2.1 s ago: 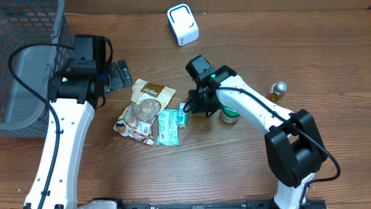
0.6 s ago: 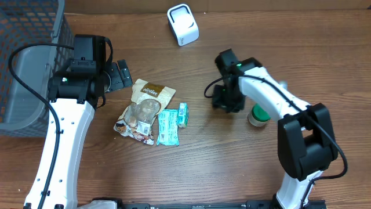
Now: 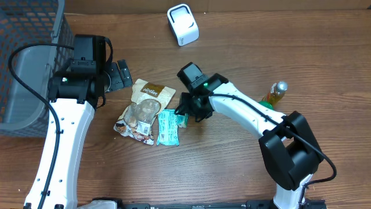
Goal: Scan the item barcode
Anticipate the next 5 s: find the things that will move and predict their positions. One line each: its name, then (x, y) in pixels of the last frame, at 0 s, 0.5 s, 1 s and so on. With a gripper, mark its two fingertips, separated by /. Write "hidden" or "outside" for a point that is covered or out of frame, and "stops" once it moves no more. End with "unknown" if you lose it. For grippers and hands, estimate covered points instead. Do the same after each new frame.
small teal tissue pack: (183, 115) (184, 115) (190, 116) (209, 113) (209, 113) (209, 113) (209, 113) (202, 113) (198, 113) stops
robot's right gripper: (183, 112)/(196, 113) (178, 113)/(190, 114) (194, 118)/(196, 118) (204, 113)/(217, 114) (205, 110)/(220, 112) (222, 92)/(235, 95) (232, 112)/(232, 112) (209, 118)/(210, 118) (201, 113)/(210, 114) stops

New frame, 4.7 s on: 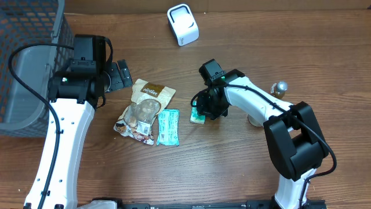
small teal tissue pack: (198, 113) (199, 112) (198, 112) (197, 116) (196, 122) (194, 129) (195, 134) (198, 136) (204, 138) stops
robot's right gripper: (202, 114)/(207, 114) (204, 112)/(209, 113) (204, 113)/(207, 114) (205, 115)/(205, 115) (196, 117)/(196, 117) (200, 128)/(200, 128) (199, 132)/(199, 132) (202, 132)/(202, 132) (208, 134)/(208, 134) stops

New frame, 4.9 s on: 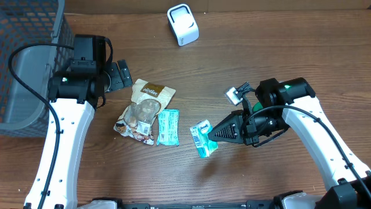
small teal tissue pack: (204, 139) (204, 139) (204, 141) (204, 143) (204, 139) (209, 130) (215, 100) (210, 56) (200, 33) (194, 26) (188, 19)
robot's right gripper: (208, 135)/(208, 135) (208, 134)/(208, 134) (208, 135)/(208, 135) (209, 138)/(209, 138) (207, 133)/(207, 133) (222, 124)/(222, 124) (221, 104)/(221, 104) (219, 48)/(219, 48) (197, 31)/(197, 31) (187, 22)/(187, 22) (191, 24)/(191, 24)

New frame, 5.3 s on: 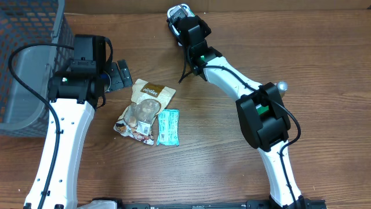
small teal tissue pack: (185, 15) (189, 15) hidden (227, 98) (239, 107) (239, 107) hidden hidden hidden (239, 107) (239, 107)
flat light-teal packet: (168, 127) (168, 127) (168, 127) (168, 127) (168, 127) (168, 127) (168, 127) (176, 126) (184, 125) (189, 124) (189, 124)
robot's right gripper: (195, 24)/(195, 24) (197, 23)/(197, 23) (210, 36)/(210, 36) (231, 92)/(231, 92) (232, 101)/(248, 100) (196, 104)/(211, 106) (174, 111)/(179, 110) (162, 117)/(162, 117) (183, 120)/(183, 120) (190, 115)/(191, 115) (184, 134)/(185, 134)

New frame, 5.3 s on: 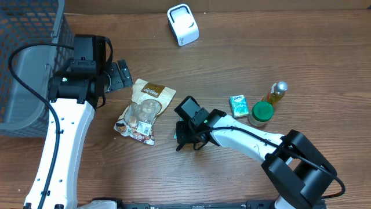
flat light-teal packet: (188, 124) (188, 124) (188, 124) (188, 124) (188, 124) (188, 124) (188, 124) (188, 124) (188, 124) (175, 127) (176, 127)
robot's left gripper: (92, 83)/(123, 74) (92, 83)/(123, 74) (92, 77)/(123, 67) (139, 90)/(141, 90) (172, 118)/(173, 118) (181, 124)/(181, 124) (180, 126)/(180, 126) (171, 127)/(171, 127) (177, 133)/(177, 133) (162, 125)/(162, 125) (167, 119)/(168, 119)
robot's right gripper: (183, 136)/(183, 136) (187, 126)/(188, 126) (201, 120)/(207, 120) (196, 119)/(213, 120) (204, 123)/(204, 123) (198, 130)/(198, 130) (196, 132)/(196, 132) (196, 133)/(196, 133) (196, 132)/(196, 132) (192, 134)/(192, 134) (191, 109)/(202, 111)

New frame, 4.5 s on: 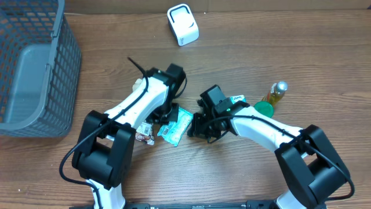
flat light-teal packet: (175, 127) (176, 127) (178, 122) (185, 120) (189, 119) stops
robot's left gripper: (162, 125)/(162, 125) (167, 119)/(168, 119) (173, 121)/(173, 121) (180, 116)/(180, 116) (185, 114)/(185, 114) (184, 123)/(184, 123) (183, 124)/(183, 124) (182, 117)/(182, 117) (179, 123)/(179, 123) stops
robot's right gripper: (192, 134)/(192, 134) (191, 109)/(202, 111) (194, 112)/(206, 113) (204, 110)/(218, 113) (203, 108)/(217, 110) (201, 105)/(215, 108) (200, 108)/(214, 110) (201, 108)/(214, 111) (198, 109)/(211, 112) (194, 110)/(201, 113) (197, 113)/(198, 113)

